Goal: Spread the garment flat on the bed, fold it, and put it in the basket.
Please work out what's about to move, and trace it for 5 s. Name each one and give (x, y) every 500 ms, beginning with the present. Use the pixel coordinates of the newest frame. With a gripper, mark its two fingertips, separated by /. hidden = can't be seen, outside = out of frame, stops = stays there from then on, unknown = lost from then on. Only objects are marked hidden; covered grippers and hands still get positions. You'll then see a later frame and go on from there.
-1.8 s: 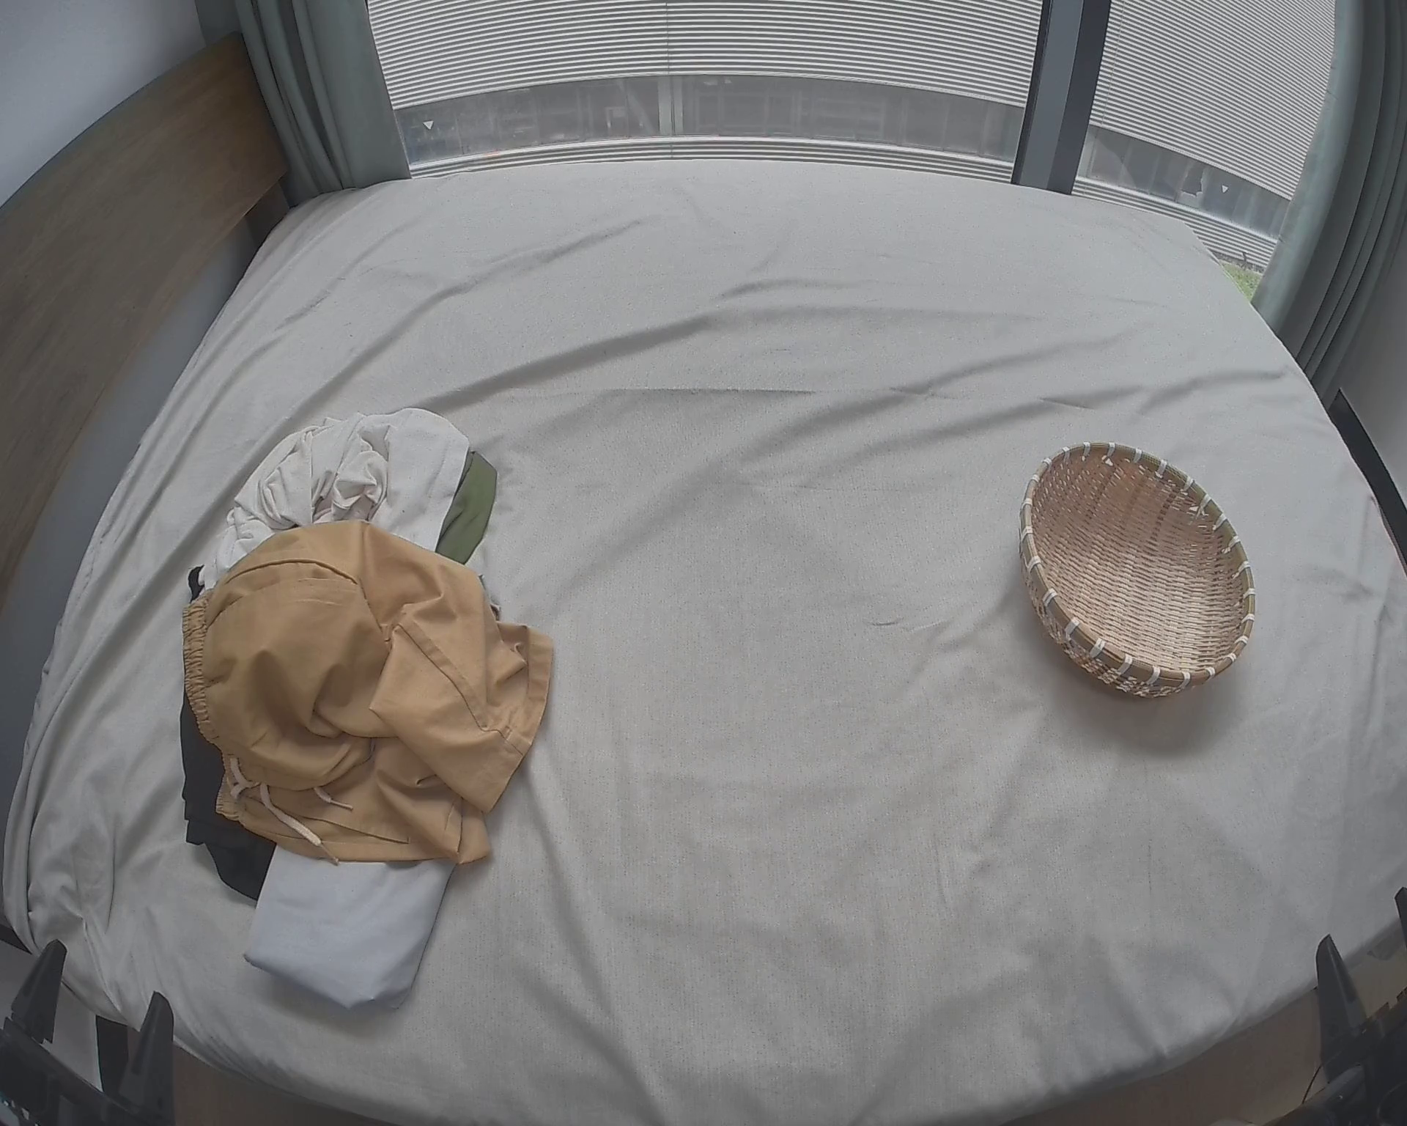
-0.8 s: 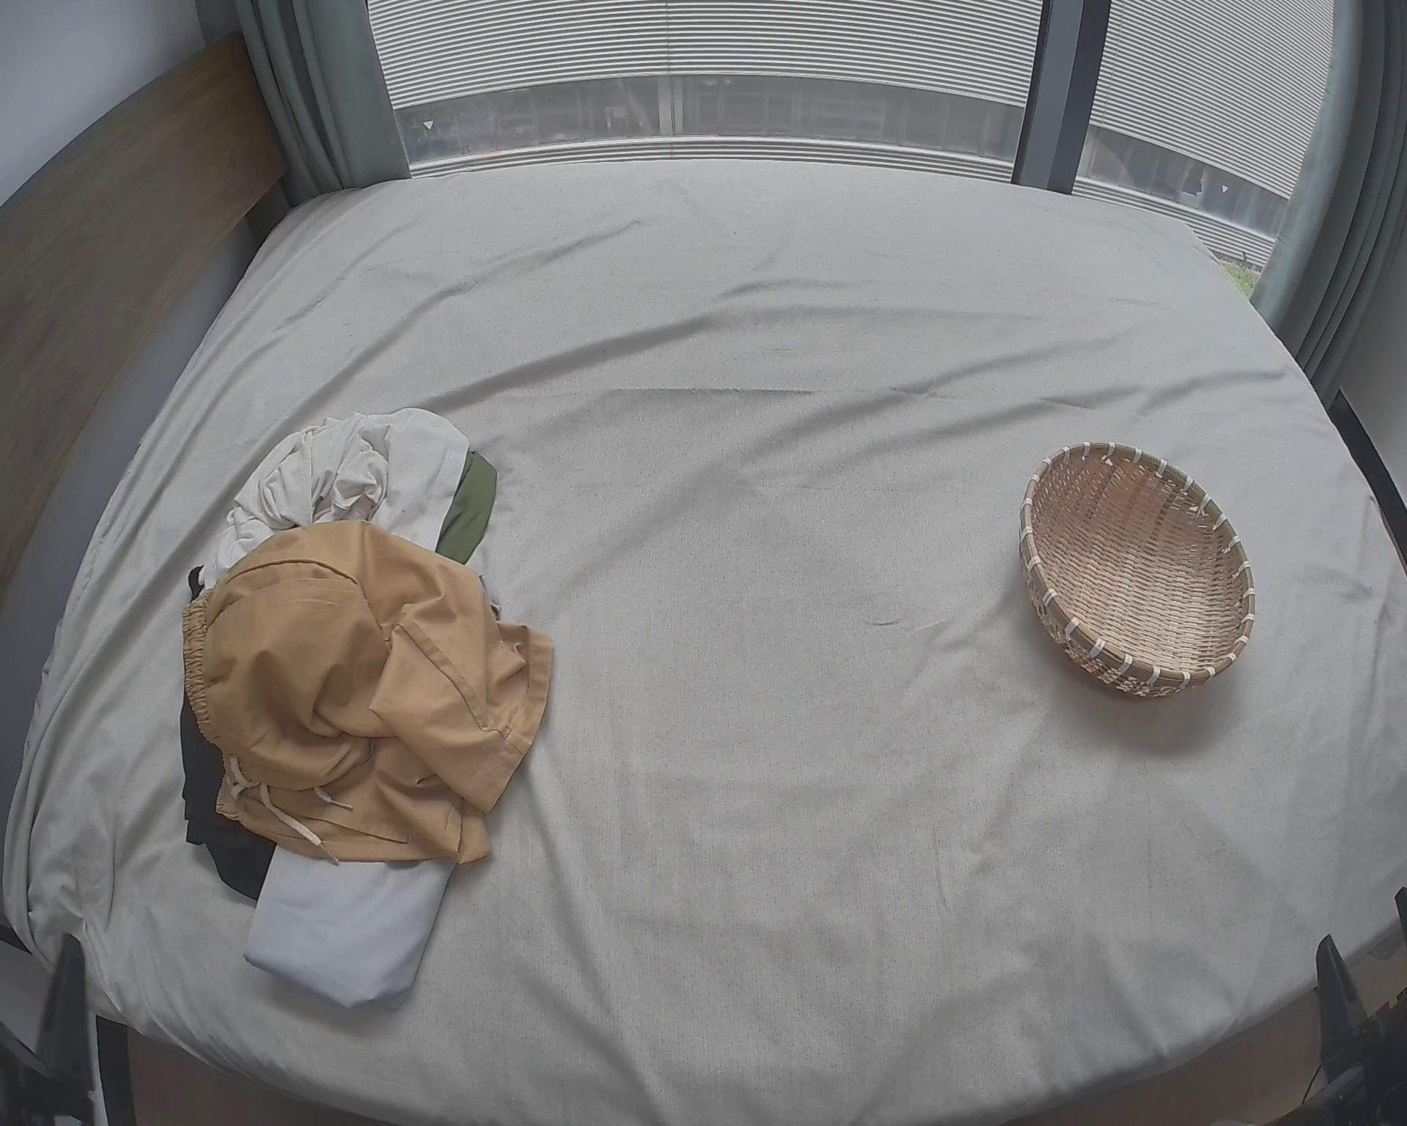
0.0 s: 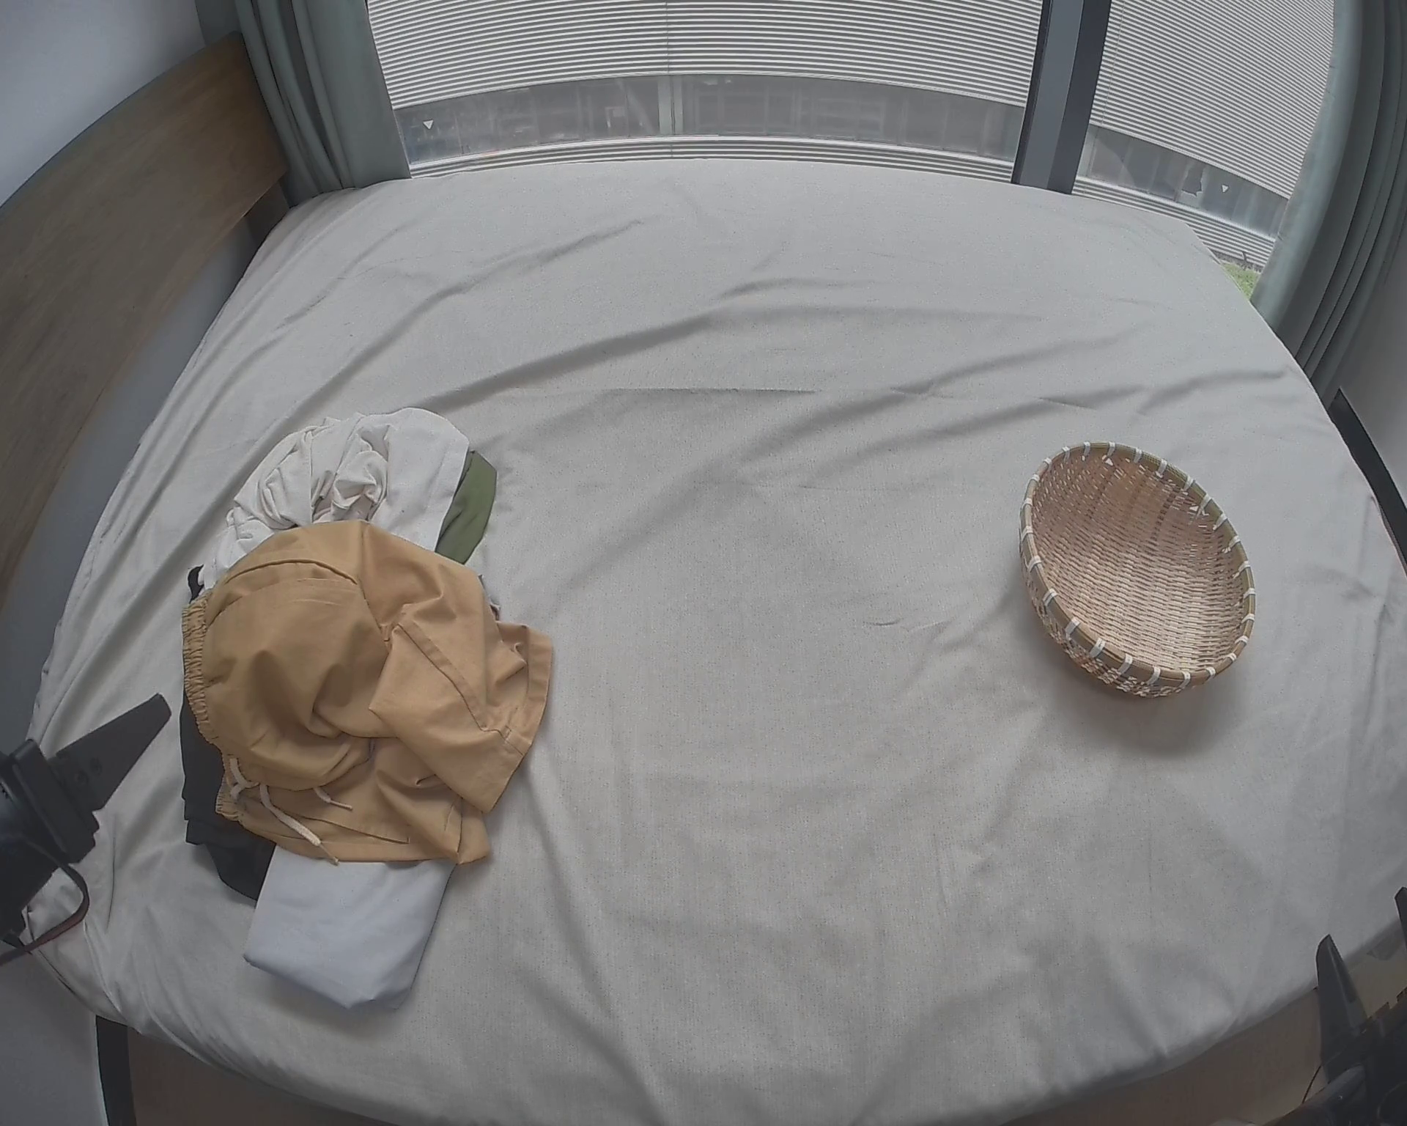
robot's left gripper: (104, 734)/(162, 698) (118, 713)/(164, 657) (114, 669)/(158, 608) (117, 654)/(160, 592) (171, 644)/(214, 585) (202, 609)/(242, 541) (174, 628)/(217, 570) (187, 645)/(231, 596) (224, 593)/(258, 527) (249, 595)/(283, 534) (278, 600)/(316, 553)

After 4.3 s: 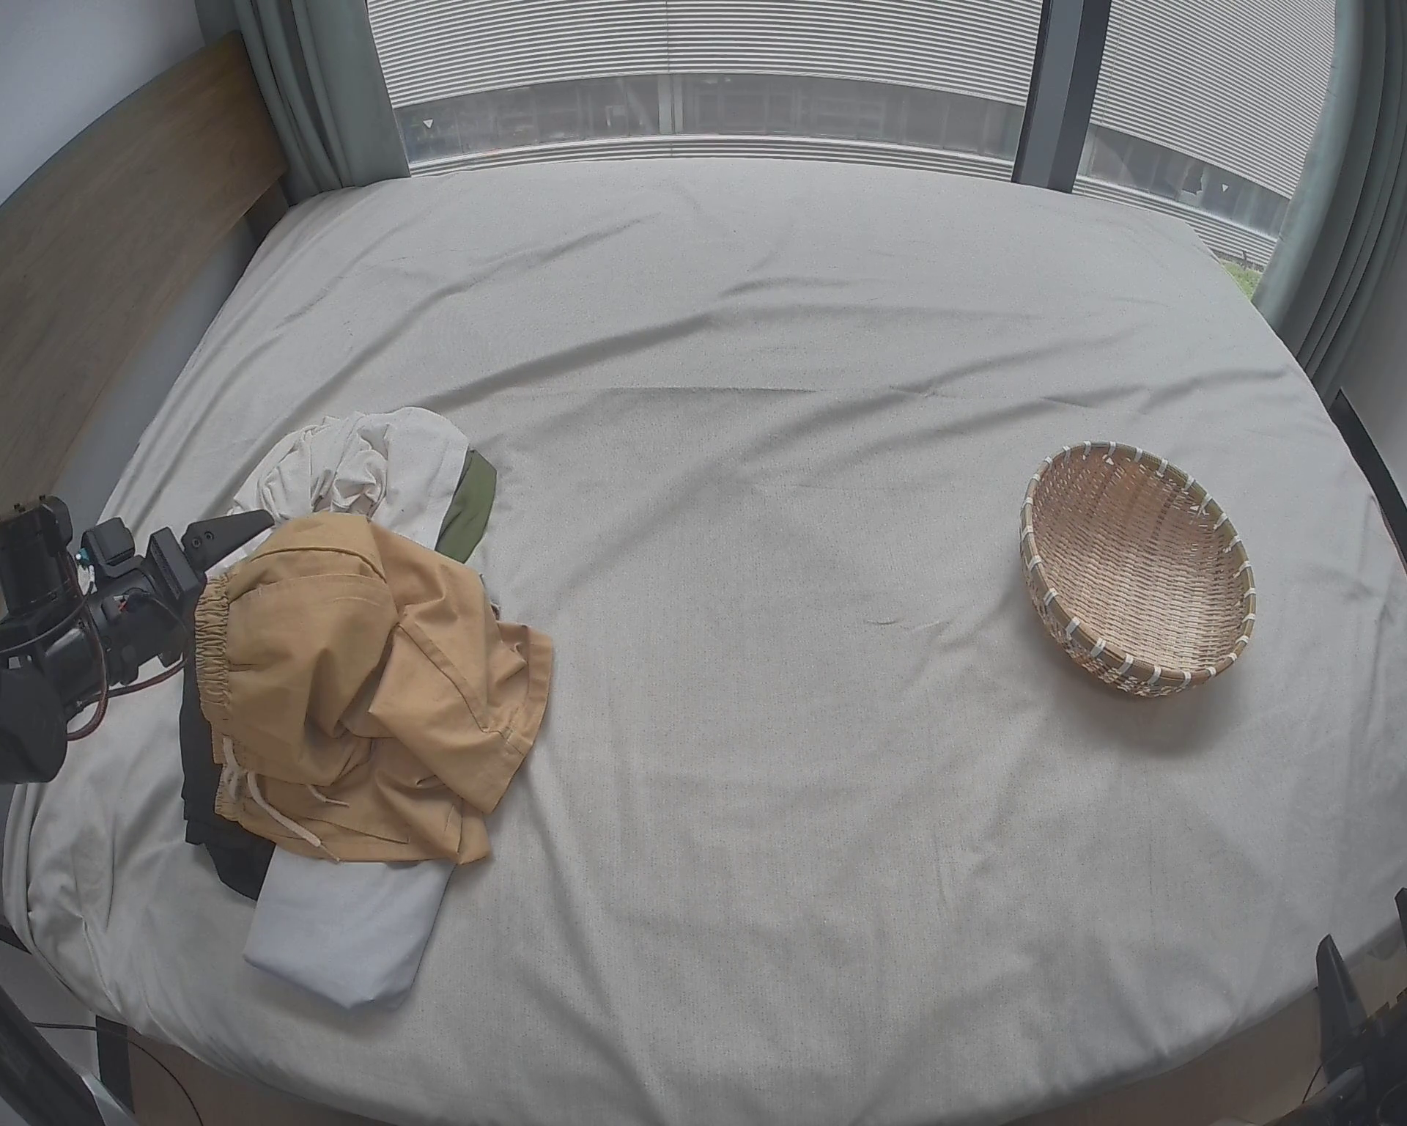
tan drawstring shorts: (365, 691) (369, 691) (374, 691) (378, 691) (418, 687) (470, 700) (530, 714) (579, 729) (620, 746) (628, 759) (615, 739)
robot's left gripper: (236, 588)/(267, 521) (272, 594)/(311, 546) (286, 582)/(290, 575) (342, 543)/(344, 539) (432, 569)/(435, 569) (521, 684)/(525, 688) (687, 671)/(692, 676) (732, 592)/(739, 595) (636, 671)/(642, 675) (636, 676)/(642, 681) (621, 614)/(627, 619)
robot's right gripper: (1334, 931)/(1405, 887) (1334, 931)/(1405, 887) (1334, 931)/(1405, 887) (1333, 931)/(1405, 887) (1333, 932)/(1405, 887) (1333, 932)/(1405, 887) (1333, 932)/(1405, 887) (1333, 932)/(1405, 887) (1332, 932)/(1405, 887) (1332, 933)/(1405, 886) (1370, 899)/outside

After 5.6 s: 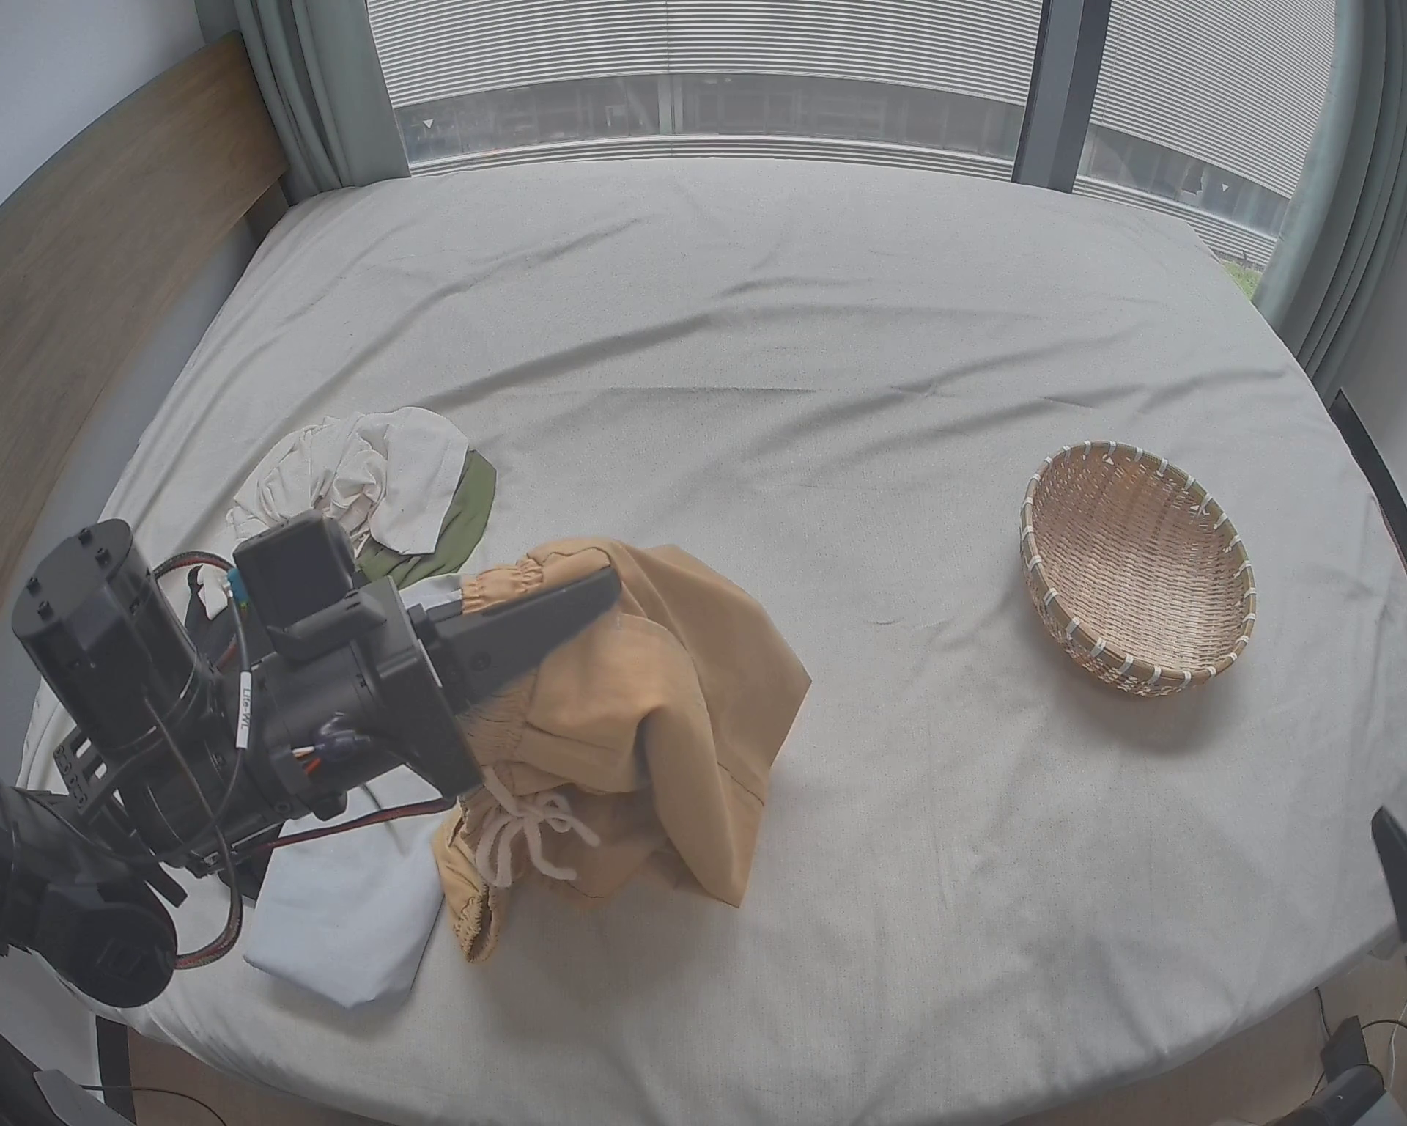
tan drawstring shorts: (609, 726) (605, 713) (595, 702) (585, 691) (582, 689) (579, 688) (576, 686) (580, 704) (635, 682) (692, 694) (699, 717)
robot's left gripper: (603, 567)/(609, 570) (588, 543)/(594, 546) (540, 520)/(546, 522) (506, 496)/(511, 498) (482, 469)/(487, 470) (487, 465)/(492, 466) (507, 494)/(513, 495) (532, 529)/(537, 531) (569, 499)/(576, 501) (590, 520)/(596, 520) (504, 609)/(509, 608)
robot's right gripper: (1388, 779)/outside (1267, 501)/(1282, 523) (954, 609)/(1021, 614) (815, 704)/(897, 691) (742, 778)/(827, 760) (682, 767)/(764, 757) (648, 765)/(727, 758) (688, 770)/(693, 770) (848, 748)/(853, 748) (1003, 688)/(1007, 687) (1018, 724)/(1023, 723)

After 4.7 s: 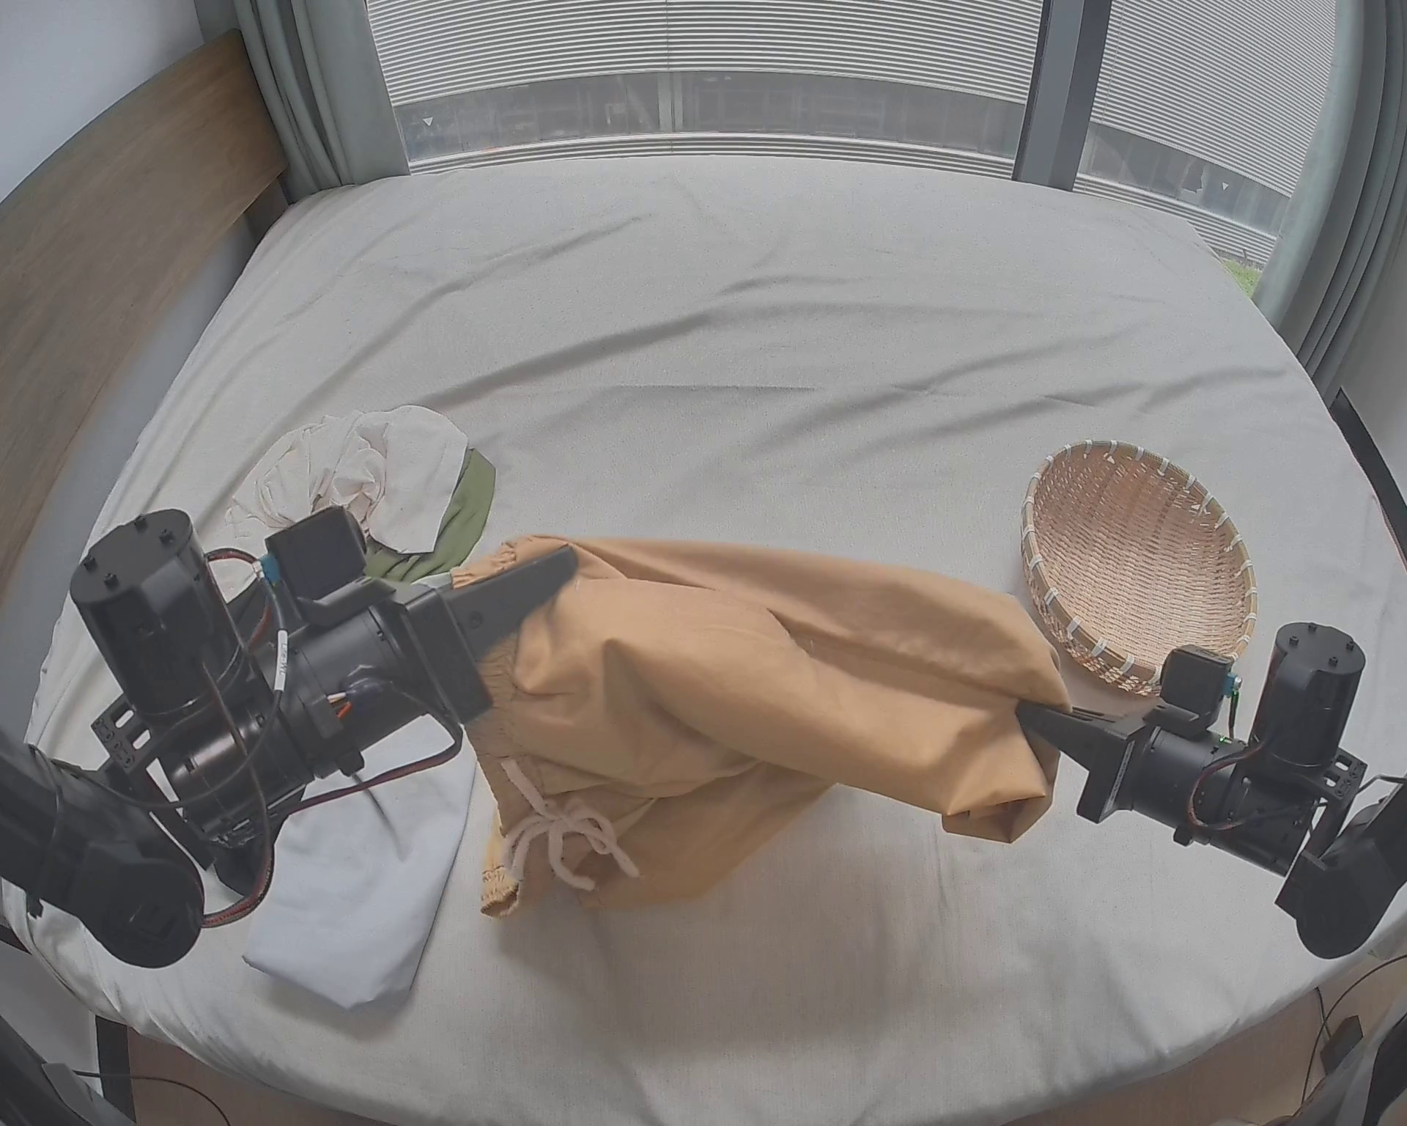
tan drawstring shorts: (714, 704) (688, 726) (677, 739) (677, 735) (675, 731) (675, 727) (677, 726) (682, 727) (693, 735) (705, 742) (718, 741)
robot's left gripper: (554, 563)/(560, 563) (488, 616)/(493, 616) (471, 633)/(476, 633) (472, 618)/(477, 618) (473, 602)/(478, 602) (464, 593)/(469, 592) (475, 589)/(480, 588) (484, 596)/(489, 596) (486, 603)/(491, 603) (512, 644)/(516, 646) (473, 654)/(475, 659)
robot's right gripper: (1028, 701)/(1033, 699) (993, 732)/(1036, 718) (967, 707)/(1035, 713) (961, 720)/(1026, 730) (945, 719)/(999, 739) (958, 705)/(1001, 729) (944, 678)/(982, 707) (925, 671)/(961, 699) (941, 690)/(943, 691) (962, 684)/(963, 685) (1059, 687)/(1059, 687)

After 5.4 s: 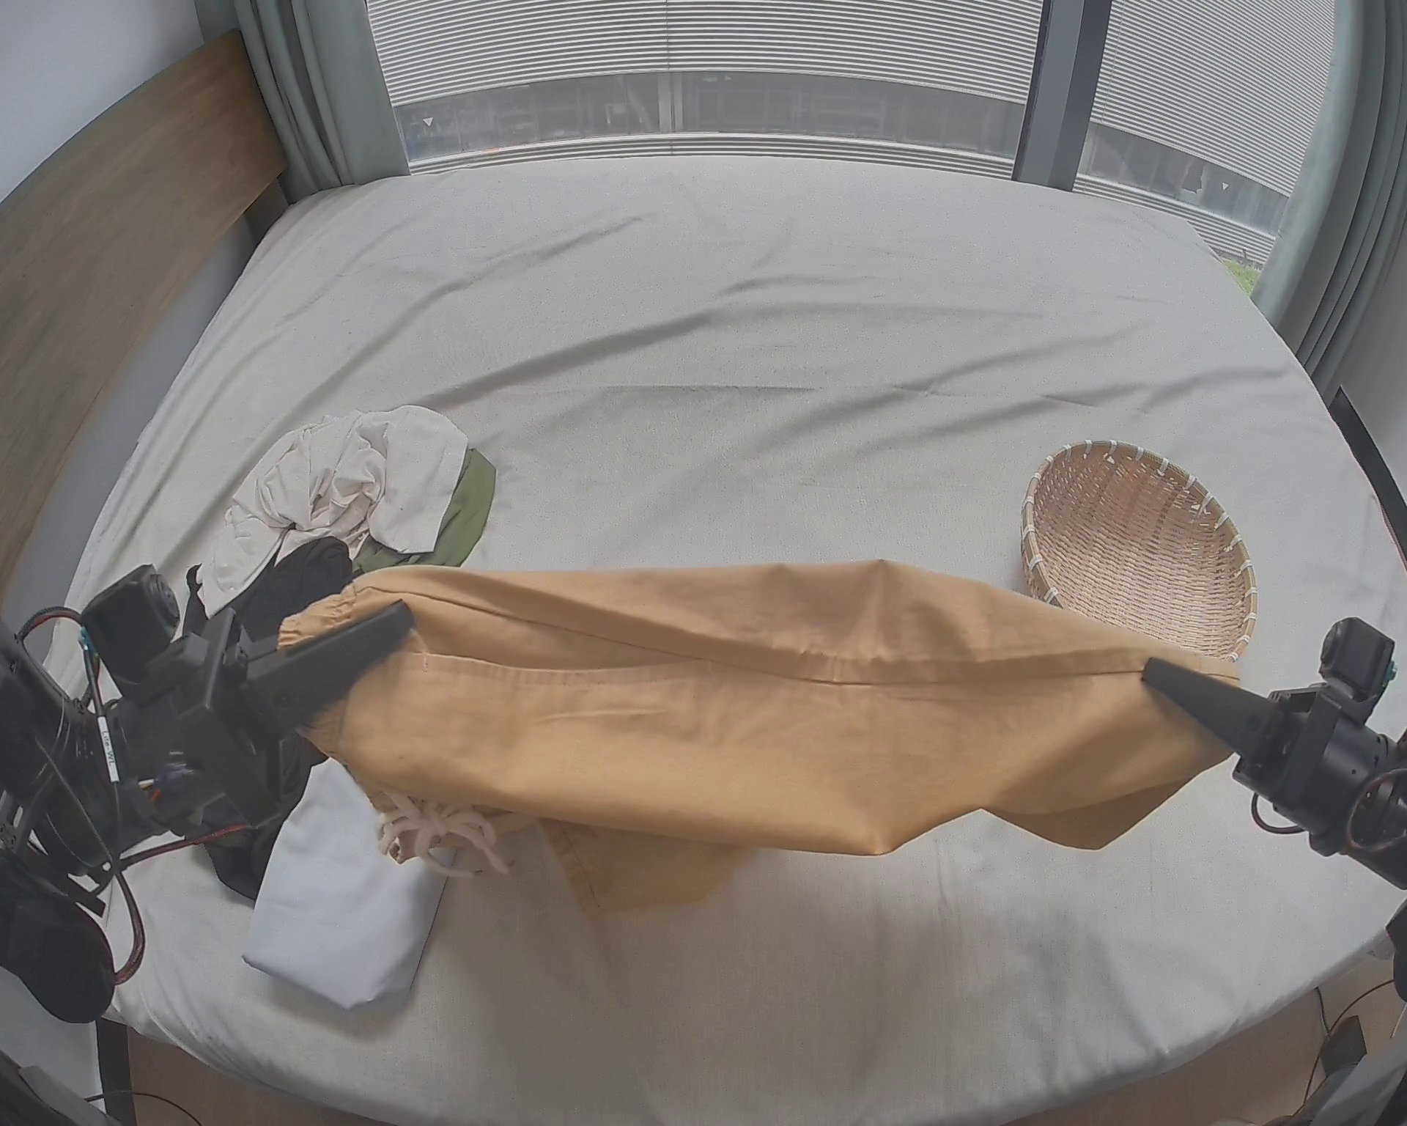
tan drawstring shorts: (732, 715) (732, 695) (741, 711) (747, 710) (724, 673) (704, 638) (697, 633) (688, 648) (671, 677) stops
robot's left gripper: (390, 602)/(392, 606) (321, 567)/(321, 571) (275, 563)/(274, 566) (264, 633)/(262, 637) (306, 498)/(307, 498) (383, 447)/(386, 445) (432, 437)/(435, 435) (446, 444)/(449, 442) (430, 479)/(482, 439) (368, 535)/(434, 498) (364, 622)/(429, 599)
robot's right gripper: (1165, 653)/(1165, 654) (1209, 634)/(1209, 635) (1270, 656)/(1268, 657) (1315, 615)/(1313, 615) (1196, 538)/(1196, 539) (1087, 472)/(1089, 474) (1018, 459)/(1020, 461) (989, 438)/(992, 440) (943, 456)/(999, 480) (918, 635)/(978, 645) (881, 714)/(944, 731)

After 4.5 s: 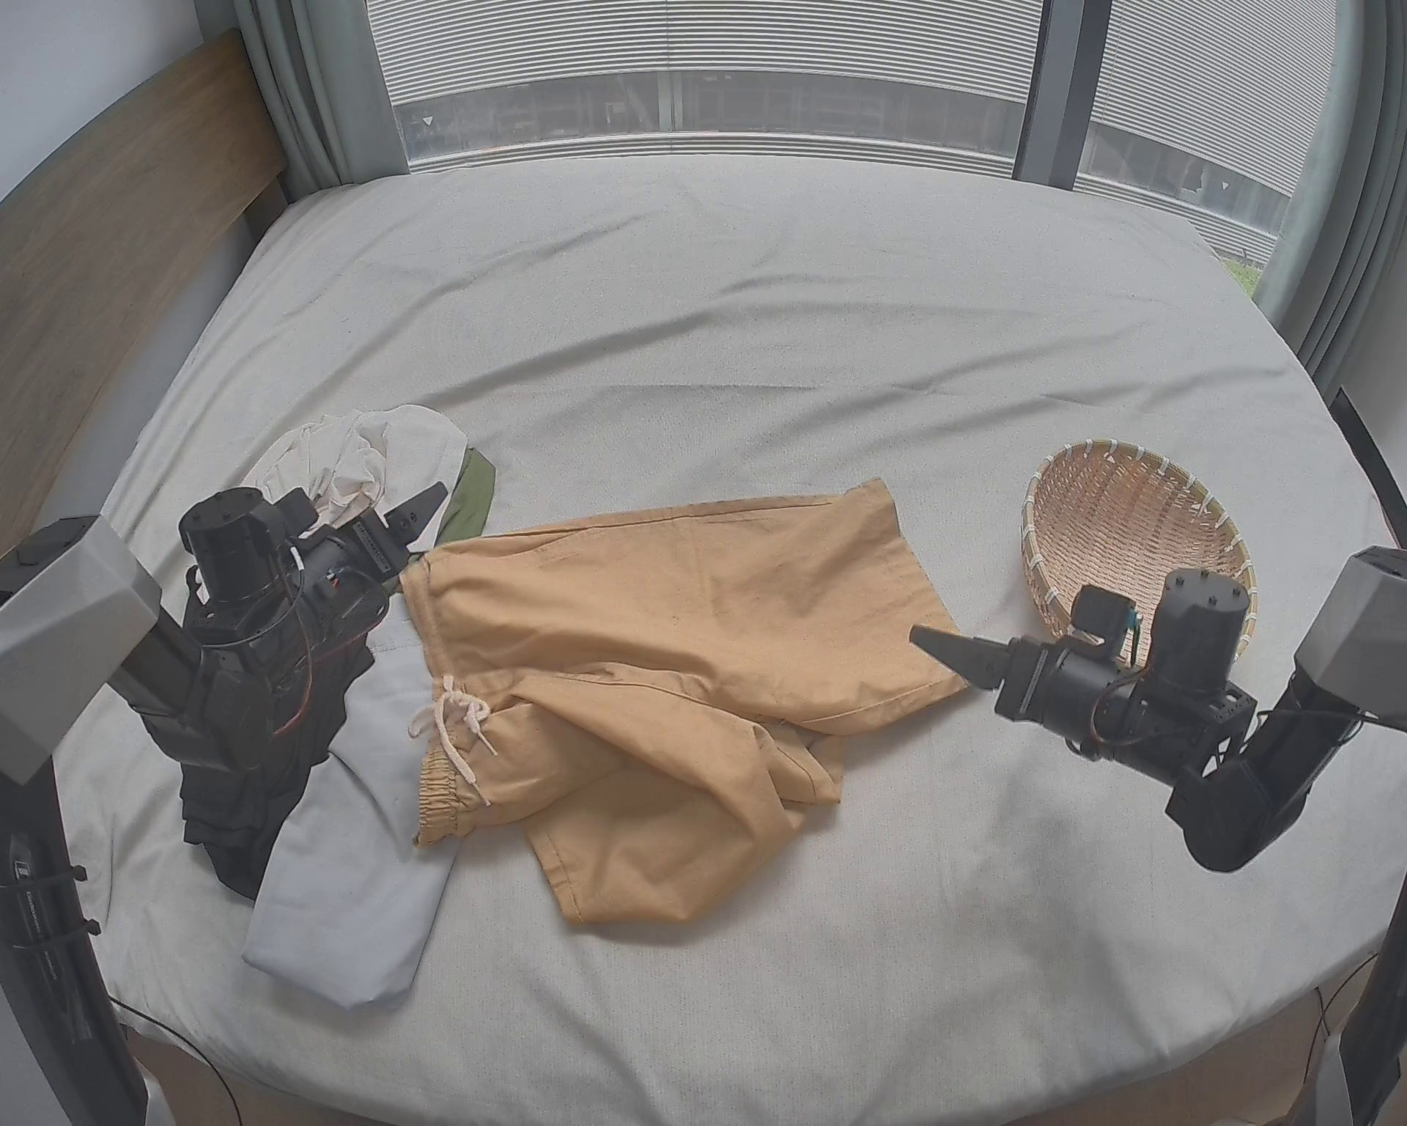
robot's left gripper: (368, 535)/(434, 498) (364, 622)/(429, 599) (379, 660)/(443, 651) (379, 673)/(444, 665) (375, 677)/(439, 670) (374, 681)/(439, 674) (373, 679)/(437, 672) (366, 670)/(430, 662) stops
robot's right gripper: (918, 635)/(978, 645) (881, 714)/(944, 731) (825, 778)/(889, 807) (827, 776)/(830, 778) (812, 746)/(869, 783) (787, 745)/(840, 780) (824, 793)/(827, 795) (842, 837)/(845, 839) (820, 735)/(823, 738) (797, 626)/(800, 629) (782, 592)/(830, 643)

